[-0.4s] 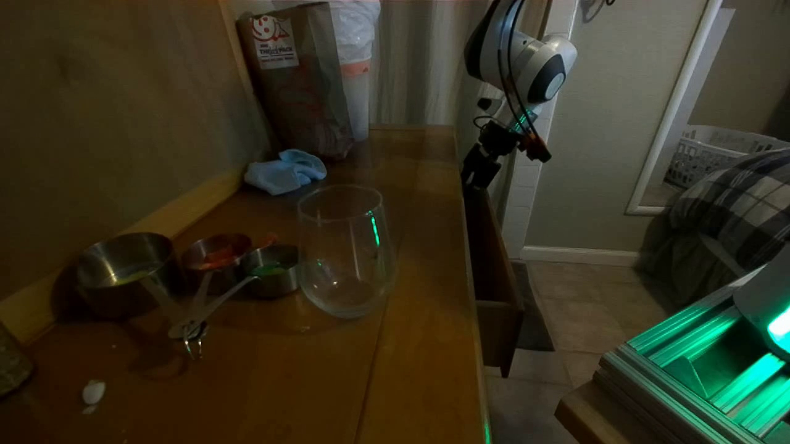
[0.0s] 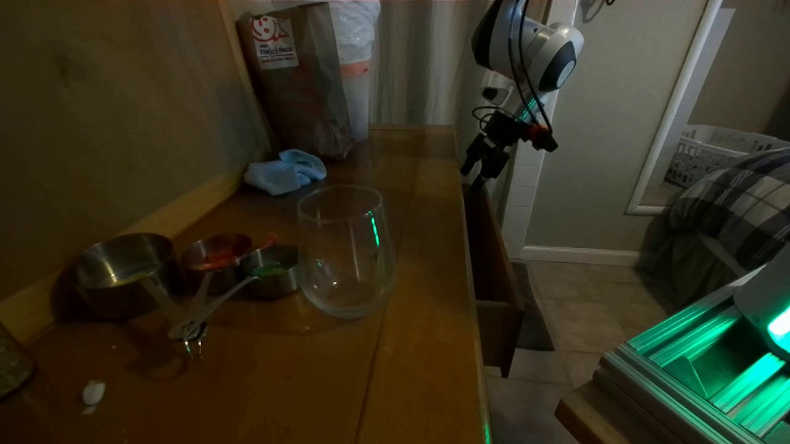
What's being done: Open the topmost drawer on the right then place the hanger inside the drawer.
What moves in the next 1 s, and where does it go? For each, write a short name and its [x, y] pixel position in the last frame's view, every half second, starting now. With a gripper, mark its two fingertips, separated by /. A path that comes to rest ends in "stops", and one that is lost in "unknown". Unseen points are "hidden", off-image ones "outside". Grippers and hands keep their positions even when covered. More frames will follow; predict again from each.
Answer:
gripper: [464, 175]/[475, 189] [488, 157]/[505, 170] [499, 145]/[518, 157]

